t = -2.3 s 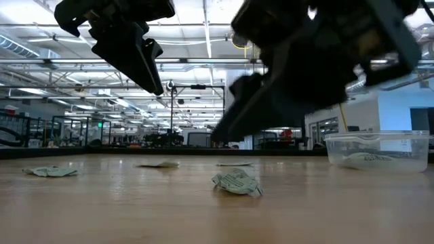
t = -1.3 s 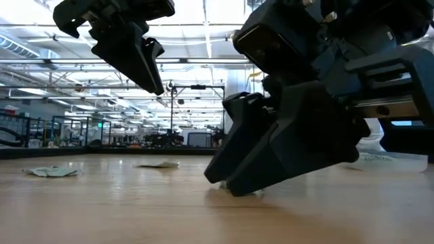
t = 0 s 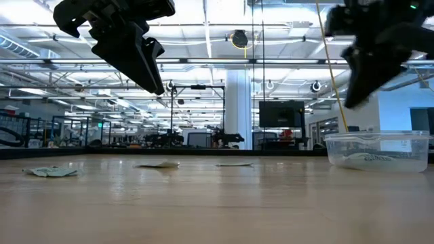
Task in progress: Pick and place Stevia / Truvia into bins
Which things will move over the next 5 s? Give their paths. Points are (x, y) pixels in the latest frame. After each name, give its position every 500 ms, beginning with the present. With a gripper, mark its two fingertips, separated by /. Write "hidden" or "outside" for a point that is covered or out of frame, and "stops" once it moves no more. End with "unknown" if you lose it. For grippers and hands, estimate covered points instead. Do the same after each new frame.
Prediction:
crumpled green sweetener packet: (360, 102) (368, 125) (376, 147) (380, 157) stops
flat green sweetener packet: (235, 164) (235, 164) (235, 164) (235, 164) (235, 164) (235, 164) (249, 158) (285, 126) (367, 111) (362, 137) (359, 152)
robot's left gripper: (161, 93)/(153, 91) (161, 93)/(153, 91) (161, 93)/(153, 91) (161, 94)/(152, 93) (159, 95)/(150, 94) (158, 96)/(149, 95) (157, 96)/(149, 95) (156, 97)/(147, 96) (158, 96)/(150, 95) (158, 96)/(150, 94) (157, 123)/(150, 124)
robot's right gripper: (349, 103)/(349, 103) (368, 135)/(365, 132) (303, 73)/(301, 72) (243, 111)/(243, 113) (233, 151)/(233, 152) (239, 180)/(238, 176) (249, 186)/(248, 185) (272, 118)/(272, 118) (358, 111)/(355, 112) (300, 72)/(298, 75) (284, 54)/(284, 60)

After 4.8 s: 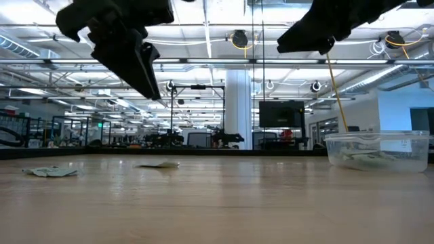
green sweetener packet: (158, 165) (158, 165) (158, 165) (219, 129) (279, 93) (340, 57) (363, 119) (367, 146) stops
robot's left gripper: (157, 99)/(150, 97) (158, 153)/(152, 158) (163, 164)/(158, 171) (163, 164)/(163, 164) (245, 74)/(245, 74) (330, 35)/(330, 35) (353, 93)/(354, 92) (325, 99)/(331, 96) (179, 39)/(178, 36) (73, 75)/(72, 75) (64, 142)/(49, 139)
robot's right gripper: (281, 43)/(281, 49) (287, 61)/(287, 66) (287, 57)/(286, 63) (287, 57)/(286, 63) (305, 18)/(300, 28) outside/(317, 6) outside/(318, 8) outside/(318, 8) (322, 5)/(318, 15) stops

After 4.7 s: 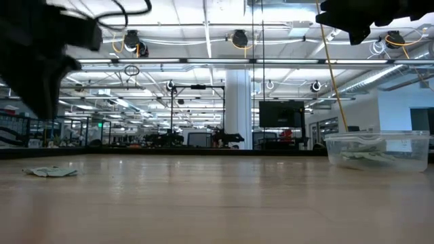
wrinkled green sweetener packet: (51, 172) (51, 172) (51, 172) (50, 173) (52, 169) (130, 119) (271, 81) (336, 111) (354, 144) (356, 150) (356, 150)
robot's left gripper: (51, 117)/(46, 118) (55, 156)/(42, 155) (48, 169)/(37, 166) (53, 164)/(41, 160) (47, 179)/(44, 178) (130, 113)/(130, 113) (267, 60)/(267, 60) (345, 117)/(347, 117) (344, 113)/(348, 112) (350, 79)/(356, 72) (223, 24)/(216, 14)
robot's right gripper: (321, 7)/(317, 17) (321, 6)/(317, 17) (321, 6)/(317, 16) (321, 6)/(317, 16) (321, 5)/(317, 16) (320, 2)/(317, 13) outside/(316, 9) (316, 1)/(314, 12) (317, 1)/(314, 13) (317, 5)/(314, 16) (309, 6)/(306, 18)

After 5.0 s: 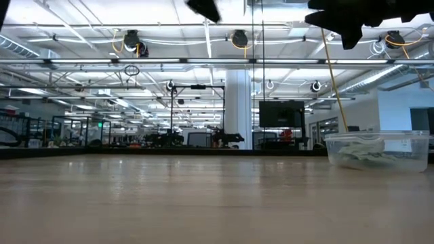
robot's left gripper: (223, 24)/(216, 14) outside outside outside outside outside outside outside (56, 168)/(43, 168) (251, 84)/(250, 84) (327, 69)/(328, 69)
robot's right gripper: (309, 6)/(306, 18) outside/(281, 12) (257, 2)/(251, 15) (243, 9)/(241, 18) (236, 21)/(236, 28) (236, 21)/(236, 28) (236, 21)/(236, 28) (236, 21)/(236, 28) (238, 20)/(238, 28) (293, 27)/(290, 38) (305, 56)/(308, 61)

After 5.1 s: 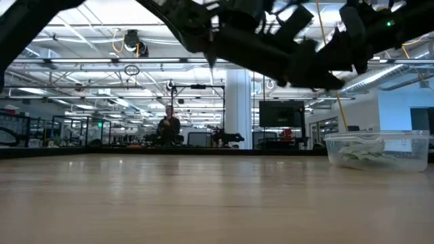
green sweetener packet: (339, 92) (359, 137) (363, 146) stops
robot's left gripper: (339, 83)/(341, 83) (346, 92)/(355, 92) (250, 47)/(250, 39) outside (94, 14)/outside (86, 35)/(65, 23) (77, 13)/(54, 2) (85, 31)/(62, 20) (92, 49)/(72, 38) (96, 52)/(78, 41) (96, 52)/(78, 41)
robot's right gripper: (309, 61)/(312, 65) (315, 66)/(318, 71) (315, 33)/(314, 40) (345, 20)/(336, 29) (360, 21)/(347, 29) (372, 24)/(356, 32) (376, 31)/(360, 38) (373, 22)/(358, 31) (374, 39)/(358, 47) (377, 62)/(361, 68) (377, 60)/(361, 66)

